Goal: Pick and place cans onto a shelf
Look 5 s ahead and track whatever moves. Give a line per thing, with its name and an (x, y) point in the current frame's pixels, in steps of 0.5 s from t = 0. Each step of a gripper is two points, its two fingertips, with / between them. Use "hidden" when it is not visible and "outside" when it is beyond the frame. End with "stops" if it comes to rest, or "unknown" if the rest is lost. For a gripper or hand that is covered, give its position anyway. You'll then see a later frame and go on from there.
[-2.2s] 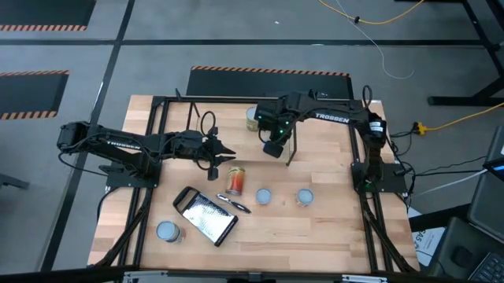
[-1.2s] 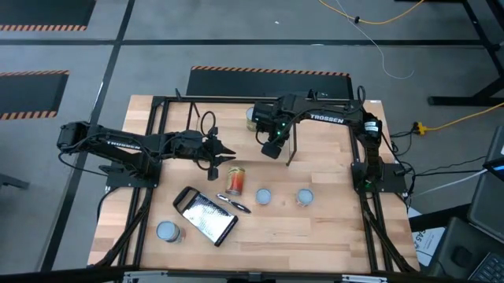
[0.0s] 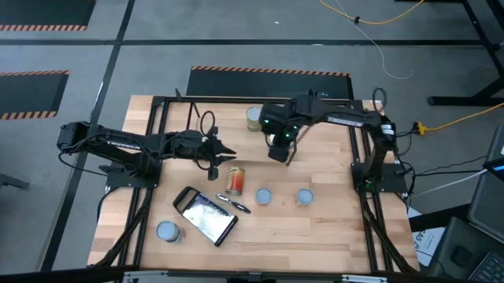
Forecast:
orange can: (235, 181) (235, 181) (235, 181) (235, 181) (235, 181) (235, 181) (233, 182) (225, 186) (217, 189) stops
robot's left gripper: (237, 153)/(237, 157) (239, 150)/(239, 157) (246, 144)/(246, 152) (251, 154)/(251, 161) (243, 162)/(244, 168) (239, 163)/(240, 169) (242, 166)/(242, 172) (240, 170)/(241, 175) (226, 172)/(227, 177) (207, 180)/(209, 187) (197, 182)/(199, 188)
robot's right gripper: (278, 146)/(278, 144) (283, 149)/(283, 147) (305, 156)/(305, 154) (306, 166)/(307, 164) (306, 170)/(306, 167) stops

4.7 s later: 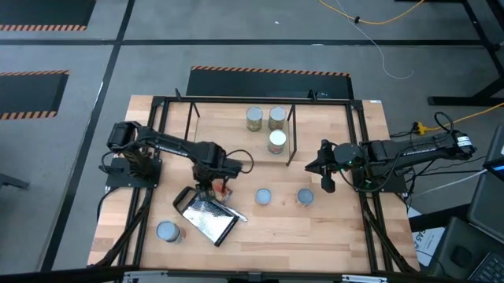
orange can: (218, 189) (218, 189) (223, 190) (223, 191) (223, 191) (223, 192) (224, 193) (224, 195) (224, 196) (228, 186) (230, 173)
robot's left gripper: (199, 182)/(200, 189) (201, 182)/(204, 188) (205, 184)/(207, 189) (208, 182)/(210, 188) (213, 176)/(216, 181) (214, 176)/(217, 181) (216, 178)/(219, 183) (216, 181)/(219, 186) (214, 187)/(217, 190) (215, 187)/(216, 188) (216, 183)/(217, 184)

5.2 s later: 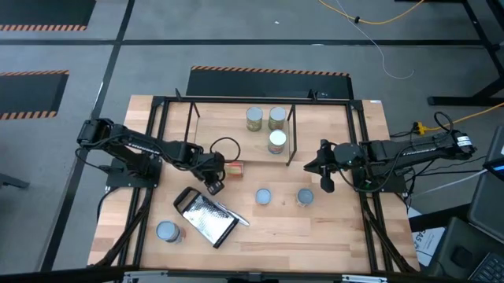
orange can: (230, 168) (235, 172) (238, 173) (238, 174) (239, 175) (240, 175) (241, 175) (242, 174) (243, 172) stops
robot's left gripper: (216, 179)/(218, 182) (219, 176)/(223, 181) (224, 176)/(228, 181) (229, 176)/(232, 181) (230, 176)/(233, 181) (230, 176)/(234, 181) (231, 176)/(234, 181) stops
robot's right gripper: (304, 170)/(304, 168) (304, 170)/(304, 168) (303, 171)/(303, 169) (299, 174)/(299, 172) (285, 184)/(284, 182) (268, 185)/(268, 183) (255, 184)/(255, 182) (253, 180)/(253, 178) (253, 180)/(254, 178) (254, 182)/(255, 180) (263, 180)/(263, 178)

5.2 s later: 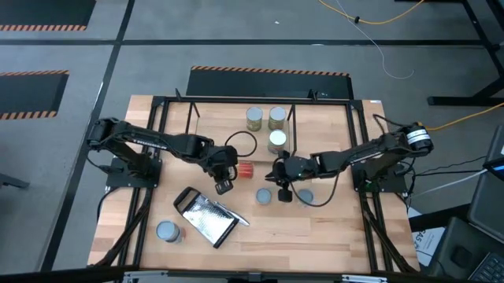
orange can: (240, 169) (223, 178) (202, 179) (202, 179) (202, 177) (202, 175) (200, 174) (196, 175) stops
robot's left gripper: (229, 178)/(229, 178) (209, 185)/(209, 185) (199, 186)/(199, 186) (198, 183)/(198, 183) (198, 180)/(198, 180) (200, 179)/(200, 179) (198, 179)/(198, 179) (193, 181)/(193, 181) (195, 180)/(195, 181) (194, 178)/(196, 180) (200, 175)/(202, 177)

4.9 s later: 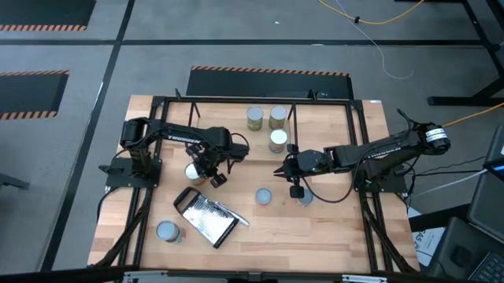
orange can: (195, 175) (195, 175) (195, 175) (195, 175) (195, 175) (195, 175) (195, 175) (195, 175) (200, 174) (224, 169) (249, 153)
robot's left gripper: (199, 176)/(200, 178) (203, 165)/(203, 168) (197, 172)/(197, 174) (194, 173)/(195, 178) (194, 176)/(194, 181) (195, 176)/(195, 181) (194, 177)/(194, 182) (194, 178)/(194, 179) (198, 179)/(198, 179) (218, 171)/(218, 171) (245, 155)/(245, 155)
robot's right gripper: (274, 175)/(274, 173) (274, 175)/(274, 173) (274, 175)/(274, 173) (274, 175)/(274, 173) (274, 175)/(274, 173) (274, 175)/(274, 173) (274, 175)/(274, 173) (274, 175)/(274, 173) (277, 172)/(277, 169) (288, 164)/(288, 161) (289, 163)/(289, 161)

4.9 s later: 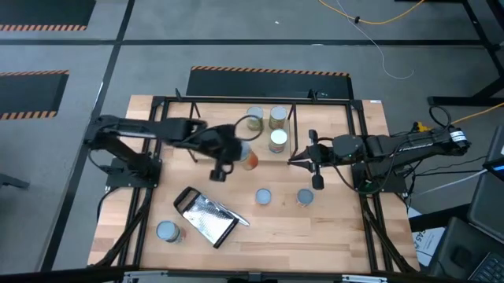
orange can: (247, 156) (257, 143) stops
robot's left gripper: (241, 159)/(241, 159) (256, 145)/(256, 145) (255, 143)/(255, 143) (256, 145)/(256, 145) (257, 144)/(256, 147) (259, 145)/(258, 149) (257, 141)/(256, 145) (240, 150)/(239, 154) (216, 186)/(217, 190) (194, 218)/(197, 222) (176, 235)/(180, 237)

